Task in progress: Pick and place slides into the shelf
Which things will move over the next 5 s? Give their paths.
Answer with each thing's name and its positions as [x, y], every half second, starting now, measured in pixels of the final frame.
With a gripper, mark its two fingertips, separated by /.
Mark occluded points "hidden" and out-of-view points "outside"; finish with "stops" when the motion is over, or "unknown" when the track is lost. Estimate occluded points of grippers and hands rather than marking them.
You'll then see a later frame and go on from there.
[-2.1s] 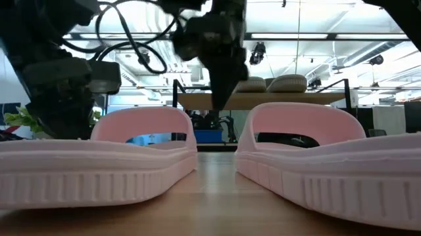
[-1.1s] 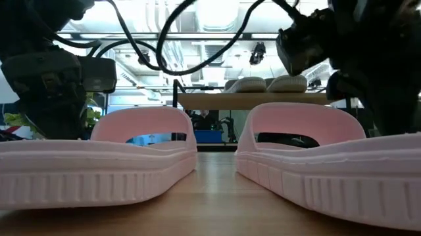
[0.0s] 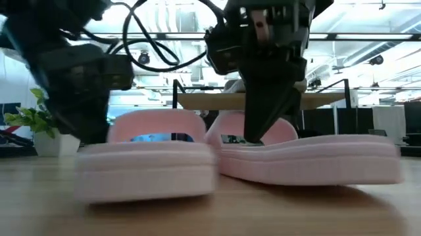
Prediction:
pink slide sandal: [147, 159] [172, 151] stops
pink slide sandal: [300, 153] [275, 148] [264, 147] [264, 147] [264, 147] [261, 146] [250, 145] [237, 143] stops
robot's left gripper: [112, 156]/[112, 156] [146, 150]/[146, 149] [153, 148]/[153, 148] [149, 134]/[149, 134] [116, 133]/[116, 132] [105, 147]/[105, 147] [109, 147]/[109, 147] [112, 146]/[112, 146] [116, 167]/[116, 167] [140, 162]/[140, 162] [132, 164]/[132, 164]
robot's right gripper: [248, 142]/[248, 142] [239, 145]/[239, 145] [242, 147]/[242, 147] [260, 100]/[260, 100] [321, 110]/[321, 111] [299, 165]/[299, 166] [248, 164]/[249, 164] [237, 155]/[238, 155] [270, 137]/[270, 138] [244, 127]/[244, 128] [201, 136]/[202, 137]

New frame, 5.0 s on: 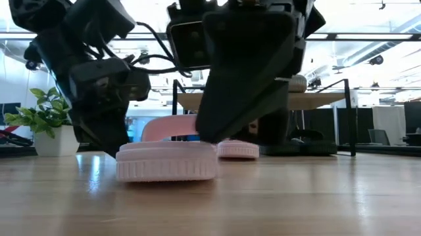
pink slide sandal: [168, 150] [169, 149] [179, 147] [184, 146] [184, 145] [184, 145] [187, 145] [200, 145] stops
robot's left gripper: [132, 164]/[132, 164] [137, 160]/[137, 159] [142, 158]/[142, 158] [142, 150]/[143, 150] [172, 137]/[172, 137] [166, 126]/[166, 126] [152, 149]/[152, 148] [175, 145]/[175, 145] [153, 131]/[153, 131] [149, 106]/[149, 106] [142, 115]/[142, 115]
robot's right gripper: [201, 136]/[202, 137] [150, 148]/[151, 149] [163, 156]/[164, 157] [182, 147]/[182, 147] [181, 143]/[181, 143] [186, 146]/[187, 146] [188, 144]/[188, 144] [188, 144]/[188, 144] [203, 152]/[203, 152] [199, 142]/[199, 142] [187, 129]/[187, 129]

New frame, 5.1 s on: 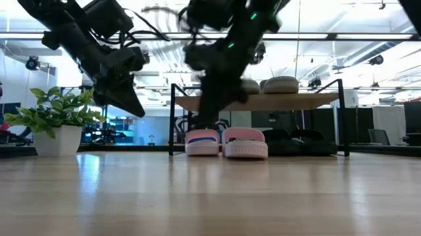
pink slide sandal: [245, 143] [245, 143] [237, 143] stops
black slide sandal: [278, 143] [278, 143] [276, 143] [270, 143] stops
white slide sandal: [280, 85] [280, 85] [280, 86] [279, 75] [286, 77] [283, 83] stops
robot's left gripper: [142, 115]/[142, 115] [142, 116]/[142, 116] [142, 116]/[142, 116] [142, 116]/[142, 116] [142, 116]/[142, 116] [140, 115]/[140, 115] [139, 116]/[139, 115] [140, 112]/[140, 111] [141, 107]/[141, 107] [144, 107]/[144, 107] [145, 107]/[146, 107]
robot's right gripper: [195, 123]/[195, 123] [249, 153]/[249, 153] [235, 145]/[235, 145] [223, 136]/[224, 136] [226, 128]/[226, 128] [230, 132]/[230, 132] [222, 124]/[222, 124] [211, 20]/[211, 21] [346, 56]/[347, 56] [324, 130]/[325, 130] [315, 143]/[315, 144]

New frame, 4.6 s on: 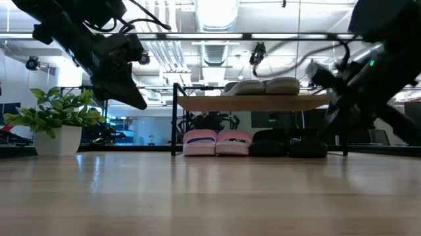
robot's left gripper: [144, 107]/[144, 107] [146, 107]/[146, 107] [146, 107]/[146, 107] [146, 107]/[146, 107] [147, 107]/[147, 106] [146, 107]/[146, 107] [146, 107]/[146, 107] [153, 100]/[153, 100] [166, 79]/[166, 79] stops
robot's right gripper: [319, 135]/[319, 135] [314, 144]/[315, 144] [319, 144]/[319, 144] [286, 136]/[287, 136] [278, 137]/[279, 138] [264, 142]/[265, 142] [271, 148]/[272, 148] [262, 111]/[263, 112] [277, 34]/[277, 35] [287, 64]/[287, 64] [292, 83]/[292, 83]

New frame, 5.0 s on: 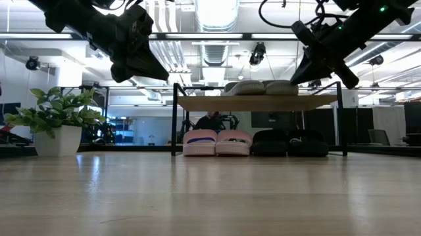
robot's left gripper: [167, 77]/[167, 77] [167, 78]/[167, 78] [167, 77]/[168, 77] [169, 68]/[170, 67] [170, 63]/[170, 62] [177, 40]/[177, 40] [145, 17]/[145, 16] [114, 35]/[114, 35] [105, 49]/[105, 48] stops
robot's right gripper: [292, 83]/[292, 83] [287, 77]/[287, 77] [285, 21]/[285, 22] outside [321, 7]/[321, 7] [340, 21]/[340, 22] [341, 22]/[340, 23] [337, 31]/[337, 31] [332, 50]/[332, 51] stops

